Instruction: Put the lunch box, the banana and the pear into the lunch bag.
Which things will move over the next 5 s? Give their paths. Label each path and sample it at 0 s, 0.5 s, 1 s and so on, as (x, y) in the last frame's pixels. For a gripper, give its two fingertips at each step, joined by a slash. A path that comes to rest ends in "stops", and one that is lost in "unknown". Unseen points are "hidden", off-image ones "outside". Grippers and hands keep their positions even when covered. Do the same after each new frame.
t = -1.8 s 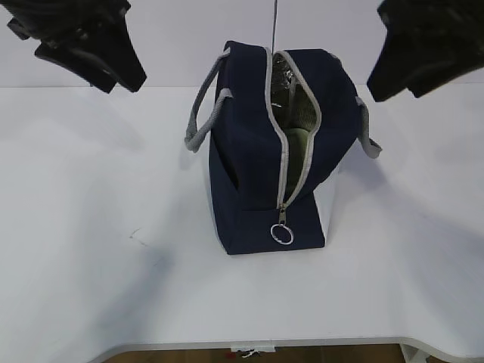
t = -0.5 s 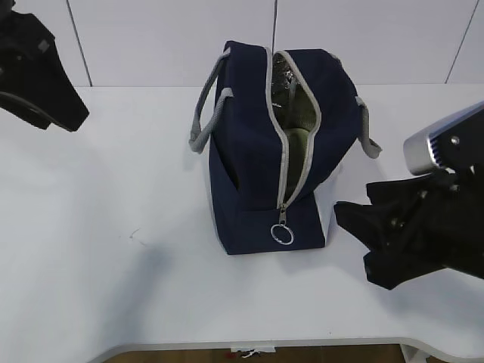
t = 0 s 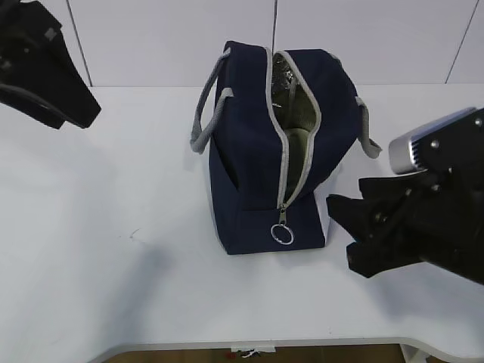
robot's right gripper: (330, 209)/(360, 193) (302, 240)/(328, 223) (289, 265)/(313, 247) (275, 258)/(299, 240) (271, 244)/(291, 230) (271, 244)/(286, 234) (272, 250)/(284, 242) (278, 246)/(285, 242) (288, 250)/(289, 249) (301, 225)/(302, 225) (298, 158)/(299, 158)

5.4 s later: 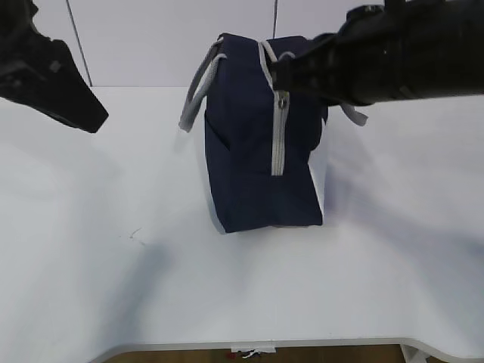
navy lunch bag: (264, 129) (255, 127) (250, 131) (246, 135) (244, 141) (229, 155) (221, 163) (214, 170) (204, 180) (194, 189) (191, 191)
robot's left gripper: (86, 118)/(102, 124) (148, 128)/(163, 132) (185, 132)/(209, 141) (207, 136)/(208, 137) (194, 150)/(195, 150) (173, 171)/(173, 171) (153, 168)/(153, 168) (137, 166)/(137, 166) (132, 139)/(144, 152) (148, 47)/(173, 59) (192, 73)/(216, 76)
robot's right gripper: (284, 80)/(285, 80) (249, 63)/(251, 63) (234, 66)/(235, 66) (234, 67)/(236, 67) (246, 54)/(247, 54) (256, 27)/(257, 27) (293, 36)/(294, 36) (282, 61)/(283, 62) (254, 67)/(255, 67) (238, 58)/(239, 58) (236, 53)/(237, 53)

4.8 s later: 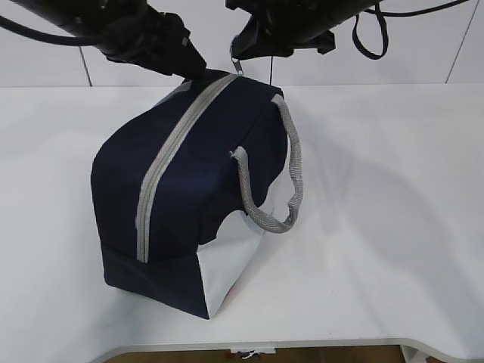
navy lunch bag: (191, 191) (190, 191) (188, 189) (183, 178) (175, 184) (174, 184) (180, 189) stops
robot's left gripper: (181, 63)/(206, 69) (204, 85)/(218, 87) (202, 75)/(203, 76) (187, 69)/(188, 70) (177, 69)/(178, 70) (178, 73)/(179, 74) (191, 77)/(195, 78) (182, 46)/(206, 57) (100, 48)/(125, 54) (15, 74)/(46, 79) outside
robot's right gripper: (236, 53)/(237, 53) (235, 52)/(236, 53) (241, 47)/(242, 47) (244, 61)/(245, 61) (251, 89)/(252, 89) (251, 99)/(252, 100) (250, 85)/(270, 89) (264, 47)/(290, 46) (310, 74)/(336, 68) (377, 31)/(410, 28) outside

